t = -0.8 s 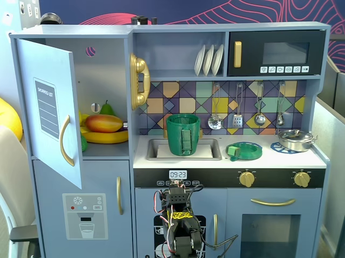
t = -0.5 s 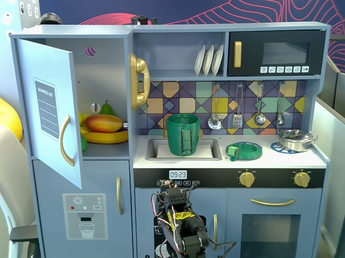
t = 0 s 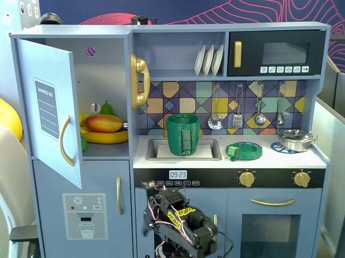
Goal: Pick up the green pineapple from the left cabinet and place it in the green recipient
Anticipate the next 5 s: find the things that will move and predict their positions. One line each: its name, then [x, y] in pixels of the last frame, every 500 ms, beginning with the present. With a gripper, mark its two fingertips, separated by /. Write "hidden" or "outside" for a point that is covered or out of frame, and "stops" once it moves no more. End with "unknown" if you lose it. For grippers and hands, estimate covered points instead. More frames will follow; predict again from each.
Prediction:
gripper: [154, 230]/[150, 231] [120, 185]/[110, 191] [109, 154]/[98, 159] [105, 135]/[88, 142] [102, 129]/[83, 136] [96, 129]/[76, 136] [89, 127]/[69, 134] [86, 128]/[65, 135] [81, 131]/[60, 138] [79, 132]/[62, 138] [77, 131]/[73, 133]

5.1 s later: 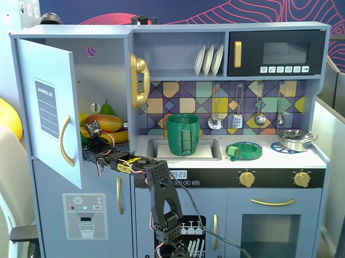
green toy pineapple: [81, 140] [98, 123] [135, 113] [161, 105] [178, 102] [183, 106] hidden hidden hidden hidden hidden
gripper: [78, 131]/[74, 133] [98, 112]/[94, 114] [138, 102]/[133, 103] [167, 95]/[162, 96] [190, 91]/[185, 91] [191, 95]/[187, 95] [191, 94]/[178, 94] [188, 93]/[173, 93] [180, 113]/[164, 113] [179, 147]/[163, 146] [178, 169]/[161, 168]

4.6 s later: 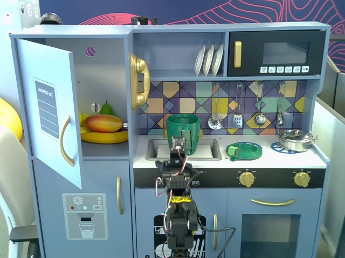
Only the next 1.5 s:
gripper: [179, 153]/[163, 153] [177, 174]/[160, 173] [179, 216]/[163, 214] [180, 234]/[167, 233]

